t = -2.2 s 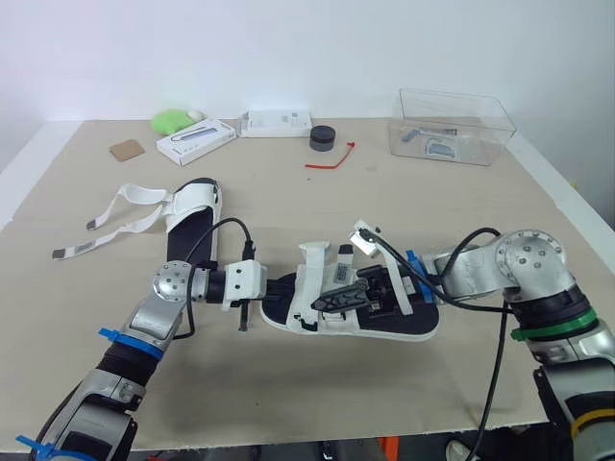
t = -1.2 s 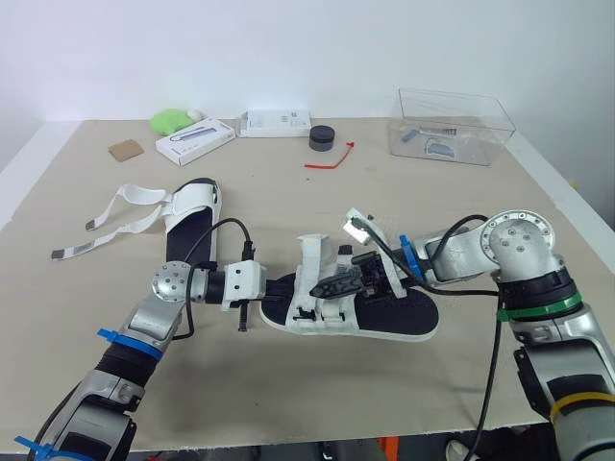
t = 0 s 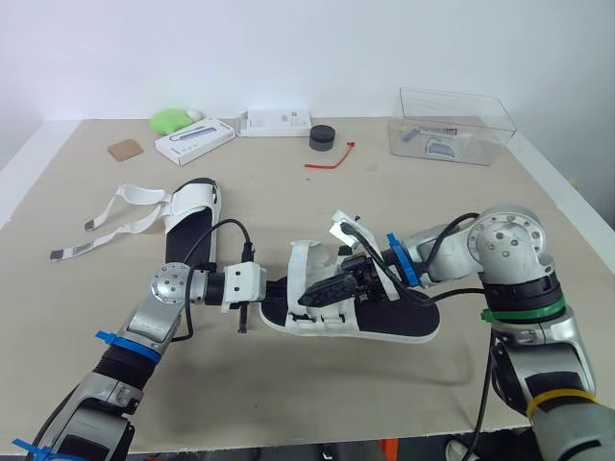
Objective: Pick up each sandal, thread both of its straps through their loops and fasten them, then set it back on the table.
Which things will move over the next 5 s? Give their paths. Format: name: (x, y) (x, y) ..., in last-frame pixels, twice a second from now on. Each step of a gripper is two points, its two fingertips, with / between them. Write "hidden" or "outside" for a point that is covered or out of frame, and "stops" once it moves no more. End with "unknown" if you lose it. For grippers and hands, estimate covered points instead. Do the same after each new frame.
right gripper: (298, 302)/(302, 303) (300, 299)/(304, 300) (301, 297)/(305, 299) (305, 297)/(309, 298) (307, 302)/(311, 303) (303, 303)/(307, 305) (298, 291)/(301, 294) (297, 288)/(300, 291) (296, 292)/(299, 295) (293, 295)/(296, 298) (294, 289)/(296, 291)

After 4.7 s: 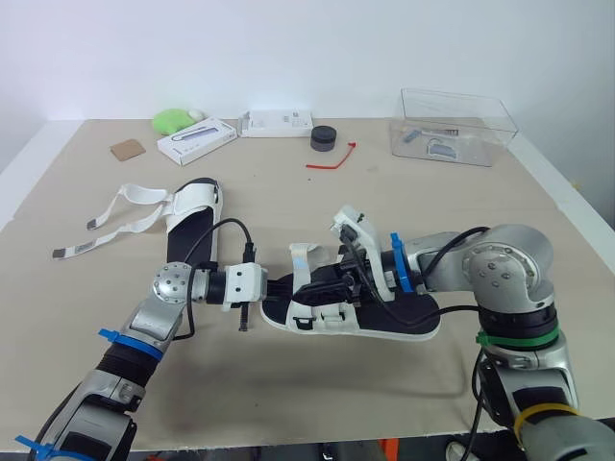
black sandal with white straps: (347, 302) (347, 302) (347, 302) (347, 299) (342, 284) (336, 269) (337, 270) (339, 274) stops
left gripper: (294, 287)/(292, 292) (294, 287)/(292, 292) (294, 287)/(292, 292) (295, 286)/(293, 290) (295, 278)/(293, 283) stops
right gripper: (292, 296)/(295, 299) (295, 290)/(298, 292) (298, 308)/(303, 298) (302, 314)/(314, 275) (304, 322)/(317, 287) (306, 330)/(320, 299) (315, 341)/(323, 325) (324, 354)/(327, 351) (346, 379)/(348, 338) (321, 318)/(335, 335) (306, 315)/(326, 338)

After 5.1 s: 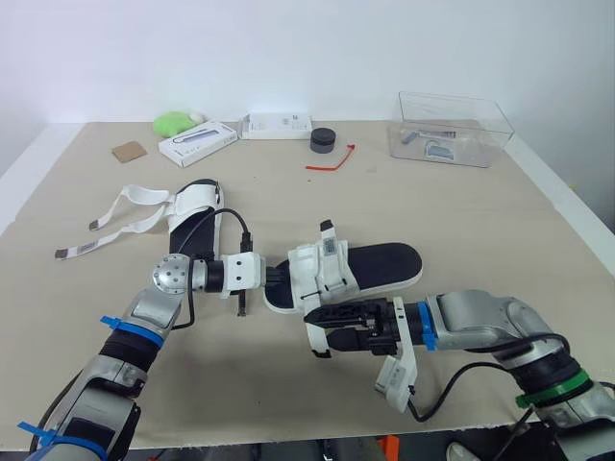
black sandal with white straps: (339, 276) (339, 276) (338, 272) (339, 271) (339, 270) (339, 270) (339, 269) (339, 268) (340, 267) (338, 266) (330, 264)
right gripper: (304, 319)/(325, 339) (309, 328)/(315, 332) (305, 308)/(309, 312) (304, 271)/(307, 274) (303, 258)/(306, 261) (300, 247)/(303, 250) (297, 227)/(300, 230) (292, 242)/(295, 244) (310, 225)/(312, 223) (344, 244)/(349, 219) (343, 257)/(345, 222)

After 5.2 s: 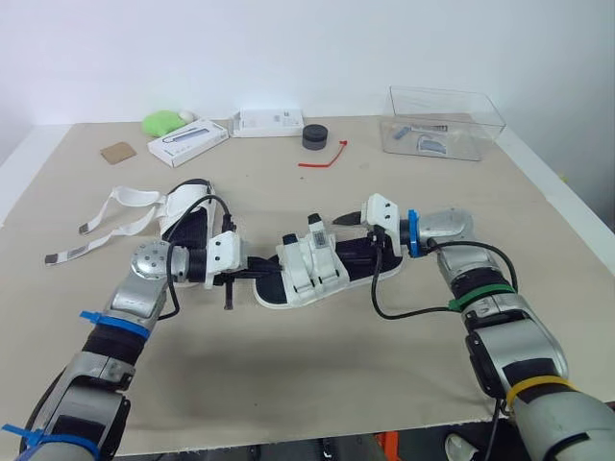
black sandal with white straps: (326, 264) (322, 278) (332, 255) (360, 247) (383, 241) (388, 238) (394, 235) stops
black sandal with white straps: (182, 225) (182, 225) (182, 225) (182, 225) (182, 225) (182, 225) (182, 225) (182, 225) (182, 224) (183, 223) (196, 231)
left gripper: (283, 266)/(280, 274) (271, 248)/(276, 296) (266, 237)/(274, 284) (276, 238)/(285, 284) (285, 239)/(293, 285) (286, 241)/(295, 286) (287, 242)/(297, 287) (232, 235)/(267, 256) (189, 226)/(242, 229) (193, 214)/(239, 217) (207, 217)/(243, 225)
right gripper: (332, 257)/(332, 223) (325, 255)/(326, 249) (338, 233)/(339, 228) (370, 235)/(374, 229) (395, 237)/(403, 230) (391, 241)/(409, 229) (386, 246)/(415, 229) (335, 250)/(349, 218) (293, 254)/(297, 210) stops

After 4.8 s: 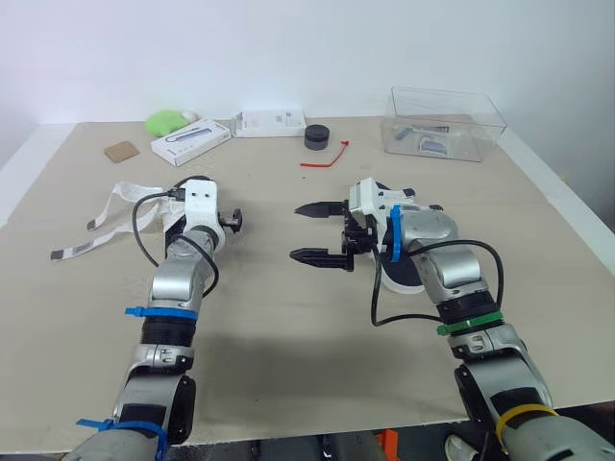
black sandal with white straps: (184, 222) (215, 243) (246, 265) (261, 292) stops
left gripper: (196, 206)/(237, 209) (224, 234)/(253, 247) (252, 261)/(268, 285) (269, 297)/(280, 321) (275, 291)/(283, 311) (272, 292)/(284, 332) (250, 312)/(260, 369) (236, 271)/(238, 315) (243, 259)/(242, 287) (255, 254)/(252, 265) (263, 251)/(259, 256)
right gripper: (289, 255)/(294, 210) (292, 254)/(297, 210) (295, 254)/(301, 210) (310, 275)/(312, 230) (322, 297)/(322, 247) (317, 300)/(317, 251) (319, 295)/(320, 249) (320, 297)/(321, 274) (316, 298)/(318, 285) (312, 299)/(315, 293) (310, 299)/(313, 296)

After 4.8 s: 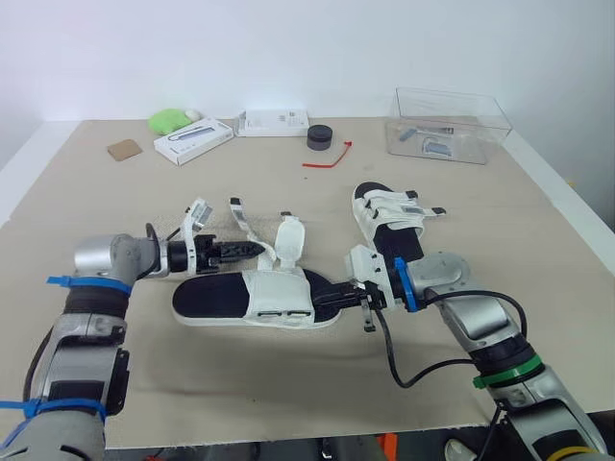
black sandal with white straps: (260, 291) (258, 292) (257, 292) (257, 292) (257, 292) (257, 292) (259, 292) (262, 293) (259, 294) (254, 295) (249, 296)
left gripper: (265, 249)/(261, 253) (260, 254)/(254, 260) (258, 251)/(249, 261) (265, 228)/(253, 245) (274, 225)/(259, 240) (269, 222)/(260, 231) (268, 223)/(264, 228) (286, 255)/(283, 260) (278, 244)/(271, 272) (223, 235)/(228, 268) (234, 300)/(240, 336)

